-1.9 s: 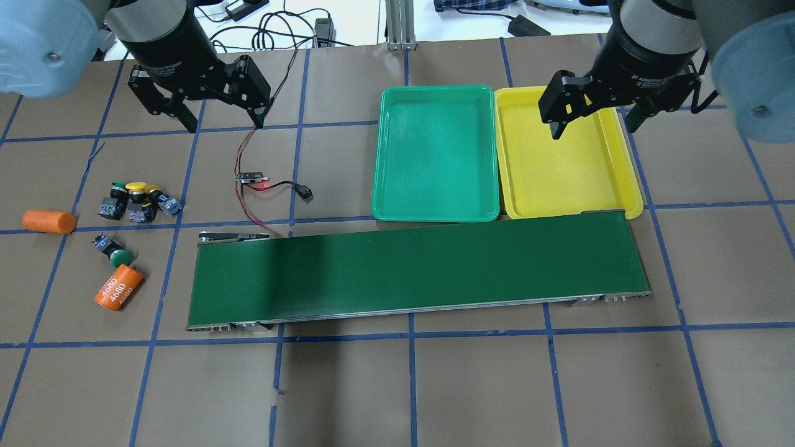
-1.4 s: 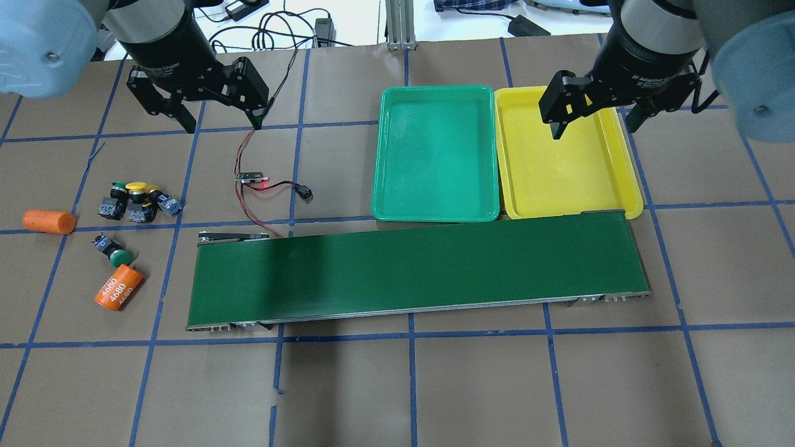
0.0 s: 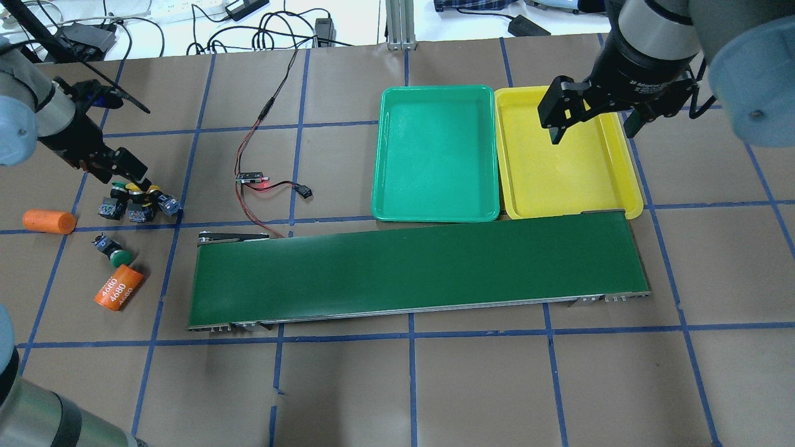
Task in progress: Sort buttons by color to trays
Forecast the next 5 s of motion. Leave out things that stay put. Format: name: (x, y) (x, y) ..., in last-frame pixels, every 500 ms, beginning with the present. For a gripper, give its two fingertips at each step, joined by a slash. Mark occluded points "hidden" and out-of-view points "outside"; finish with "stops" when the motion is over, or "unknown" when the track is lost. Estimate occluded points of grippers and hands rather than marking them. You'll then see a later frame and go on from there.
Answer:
yellow push button: (140, 202) (140, 202) (139, 201) (137, 200) (135, 199) (167, 197) (222, 209) (267, 232) (295, 261) (312, 278) (321, 277)
robot's left gripper: (110, 180)/(147, 187) (116, 202)/(148, 209) (126, 191)/(157, 198) (130, 189)/(153, 194) (130, 185)/(144, 189) (160, 179)/(176, 184) (232, 188)/(245, 202) (284, 218)/(286, 237) (301, 254)/(298, 274) (300, 249)/(297, 286) (232, 211)/(238, 255)

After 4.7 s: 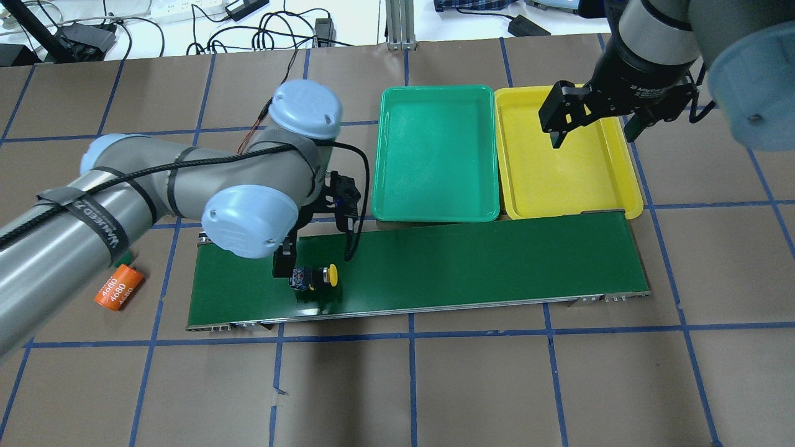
yellow push button: (316, 278) (325, 276) (334, 276) (345, 274) (355, 274) (365, 273) (375, 272) (387, 271) (398, 270) (408, 270) (419, 268)
plain orange cylinder: hidden (48, 221) (48, 221) (48, 221) (48, 221) (48, 221) (48, 220) (61, 219) (113, 227) (207, 255) (284, 281)
robot's left gripper: (278, 229)/(278, 273) (191, 205)/(203, 247) (116, 205)/(120, 243) (57, 198)/(53, 238) (39, 190)/(27, 230) (54, 201)/(37, 238) (61, 210)/(47, 238) (61, 213)/(50, 233) (120, 220)/(111, 242) (212, 247)/(210, 270) (286, 272)/(286, 297)
robot's right gripper: (556, 143)/(623, 138) (556, 142)/(623, 136) (574, 147)/(642, 135) (572, 156)/(641, 145) (562, 159)/(629, 149) (563, 158)/(630, 148) (571, 150)/(641, 139) (570, 153)/(636, 138) (564, 169)/(619, 146) (575, 193)/(607, 154) (574, 225)/(588, 181)

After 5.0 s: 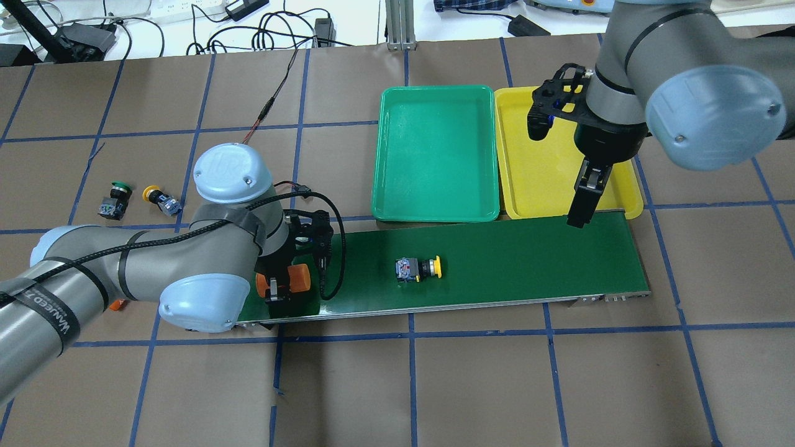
yellow push button: (419, 268) (430, 267) (440, 266) (450, 266) (461, 265) (472, 264) (483, 263) (493, 262) (504, 262) (513, 262) (523, 261)
plain orange cylinder: (283, 281) (298, 276) (309, 270) (320, 271) (331, 271) (341, 270) (352, 269) (362, 268) (372, 267) (382, 267) (392, 266)
orange cylinder marked 4680: (119, 287) (119, 287) (119, 287) (119, 287) (119, 287) (118, 281) (117, 271) (116, 262) (172, 240) (243, 242) (281, 262)
robot's left gripper: (286, 272)/(286, 297) (284, 254)/(285, 299) (207, 232)/(219, 276) (116, 247)/(140, 281) (83, 274)/(108, 303) (100, 285)/(125, 312) (108, 290)/(126, 309) (103, 273)/(116, 289) (149, 238)/(155, 258) (233, 241)/(233, 264) (275, 260)/(274, 284)
robot's right gripper: (574, 224)/(588, 181) (573, 246)/(572, 201) (563, 264)/(557, 218) (547, 267)/(539, 223) (541, 271)/(536, 226) (538, 277)/(533, 232) (537, 288)/(532, 243) (537, 288)/(532, 243) stops

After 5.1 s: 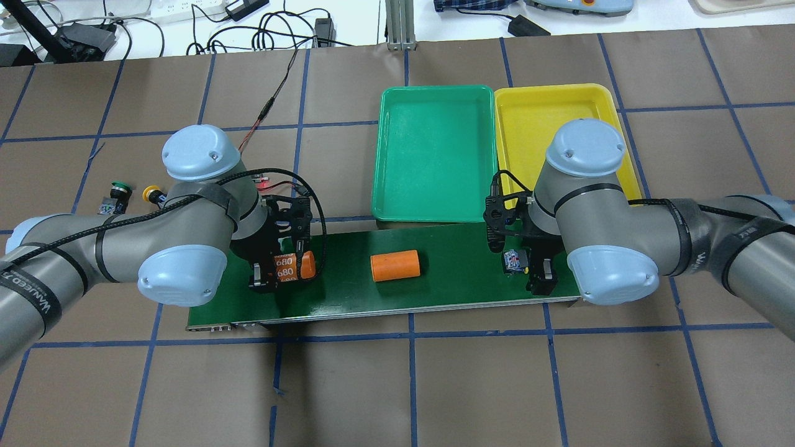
yellow push button: (525, 261) (532, 249) (538, 238) (537, 201) (527, 139) (564, 131) (564, 144) (560, 156) (560, 156) (560, 156) hidden
plain orange cylinder: (395, 266) (405, 265) (416, 264) (426, 263) (437, 262) (446, 262) (456, 261) (467, 259) (477, 259) (488, 258) (499, 257)
orange cylinder marked 4680: (289, 267) (298, 268) (306, 270) (316, 270) (326, 270) (337, 269) (347, 268) (357, 267) (367, 266) (378, 264) (389, 264)
yellow push button: (163, 200) (163, 200) (163, 200) (163, 200) (163, 200) (163, 200) (161, 200) (156, 203) (190, 227) (228, 254) (284, 285)
robot's left gripper: (279, 262)/(278, 286) (278, 255)/(276, 294) (227, 226)/(230, 267) (211, 175)/(199, 214) (191, 169)/(171, 205) (181, 179)/(160, 213) (176, 192)/(161, 216) (167, 202)/(159, 214) (180, 218)/(174, 232) (241, 254)/(238, 269) (295, 281)/(294, 297)
robot's right gripper: (531, 288)/(527, 247) (529, 277)/(527, 257) (531, 268)/(530, 249) (538, 211)/(537, 191) (522, 147)/(522, 131) (561, 142)/(559, 128) (561, 154)/(560, 140) (561, 159)/(559, 136) (564, 162)/(561, 138) (557, 213)/(550, 184) (562, 260)/(551, 216)

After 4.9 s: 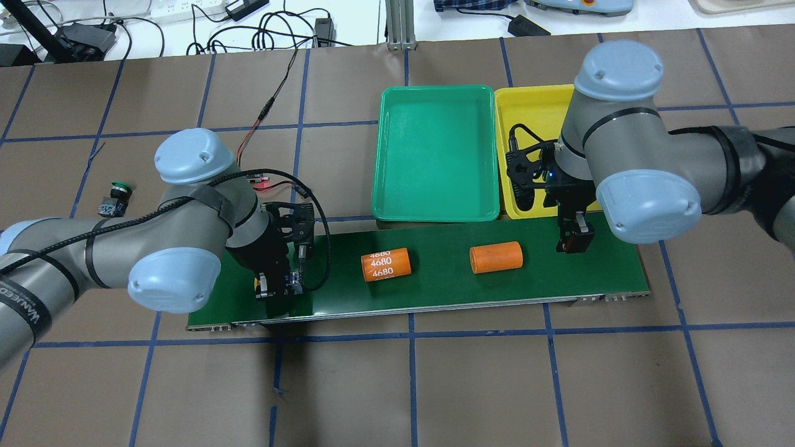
plain orange cylinder: (496, 257) (507, 257) (517, 256) (527, 255) (537, 255) (549, 253) (558, 253) (567, 253) (577, 251) (587, 250) (594, 250)
orange cylinder marked 4680: (386, 264) (396, 264) (407, 264) (418, 263) (428, 262) (440, 261) (450, 261) (461, 260) (471, 259) (482, 258) (493, 257)
yellow push button: (278, 284) (296, 285) (306, 285) (316, 284) (326, 283) (338, 282) (348, 281) (359, 280) (369, 279) (380, 278) (391, 278)
green push button: hidden hidden (113, 251) (113, 251) (113, 251) (112, 250) (117, 246) (123, 242) (124, 238) (137, 239) (183, 247)
robot's left gripper: (288, 278)/(287, 294) (290, 265)/(290, 302) (214, 245)/(217, 285) (161, 223)/(151, 264) (117, 235)/(101, 274) (112, 240)/(95, 275) (123, 236)/(107, 269) (134, 226)/(118, 260) (135, 230)/(125, 253) (140, 236)/(134, 250) (187, 240)/(184, 254)
robot's right gripper: (560, 247)/(549, 210) (559, 268)/(550, 222) (549, 264)/(542, 219) (545, 270)/(536, 226) (542, 277)/(533, 234) stops

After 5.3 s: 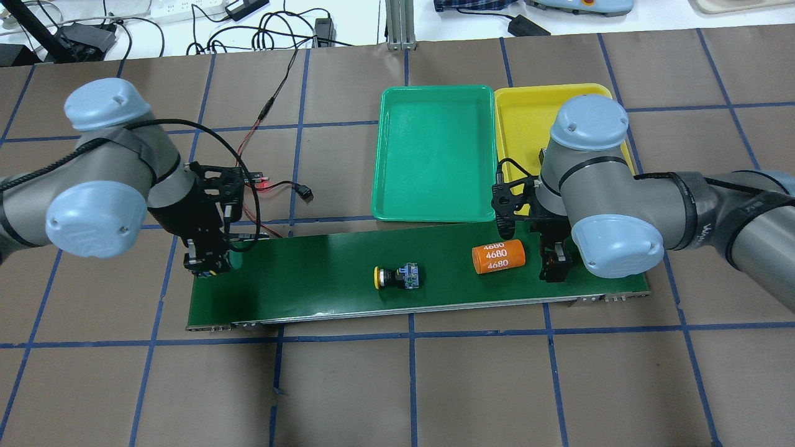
orange cylinder marked 4680: (498, 257) (508, 256) (517, 255) (526, 255) (537, 255) (547, 254) (557, 253) (566, 253) (574, 252) hidden hidden
yellow push button: (396, 277) (406, 276) (416, 275) (425, 275) (436, 274) (446, 273) (457, 272) (466, 272) (476, 271) (485, 270) (495, 270)
green push button: (221, 258) (276, 276) (293, 277) (306, 276) (317, 275) (327, 274) (337, 273) (346, 273) (356, 272) (366, 271) (375, 270)
green push button: hidden (116, 201) hidden hidden (116, 201) (116, 201) (116, 202) (114, 200) (114, 197) (132, 198) (150, 199)
robot's left gripper: (224, 254)/(223, 269) (287, 272)/(287, 287) (283, 252)/(285, 281) (198, 223)/(211, 259) (127, 200)/(152, 229) (92, 203)/(123, 225) (89, 210)/(118, 228) (104, 214)/(122, 226) (109, 211)/(112, 213) (106, 206)/(109, 209) (136, 215)/(136, 217)

